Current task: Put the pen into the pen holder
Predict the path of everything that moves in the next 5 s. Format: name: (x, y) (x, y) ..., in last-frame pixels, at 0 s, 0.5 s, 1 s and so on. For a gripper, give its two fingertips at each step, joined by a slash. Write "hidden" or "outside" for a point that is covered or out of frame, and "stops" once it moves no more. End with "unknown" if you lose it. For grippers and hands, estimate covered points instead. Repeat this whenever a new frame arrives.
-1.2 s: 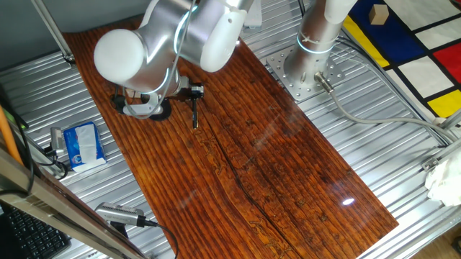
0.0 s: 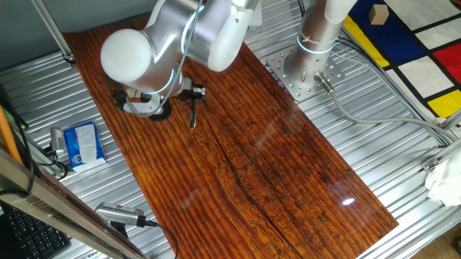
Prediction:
black pen with gold tip: (194, 108) (193, 108) (193, 109) (186, 98) (176, 90) (166, 81) (158, 76) (156, 81) (156, 85) (156, 88) (156, 93)
gripper: (195, 97)/(192, 97) (195, 97)/(192, 96) (194, 96)/(191, 96) (181, 82)/(178, 82) (166, 65)/(164, 66) (160, 63)/(158, 64) (157, 66)/(155, 67) (155, 70)/(153, 70) (155, 74)/(153, 74) stops

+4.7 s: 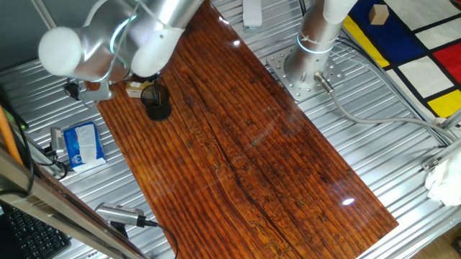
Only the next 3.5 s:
black pen with gold tip: (156, 89) (156, 95) stops
gripper: (156, 77)/(153, 77) (156, 76)/(153, 77) (159, 76)/(149, 77) (161, 68)/(150, 69) (163, 63)/(153, 63) (159, 62)/(158, 62) (160, 61)/(160, 61) (161, 57)/(161, 57)

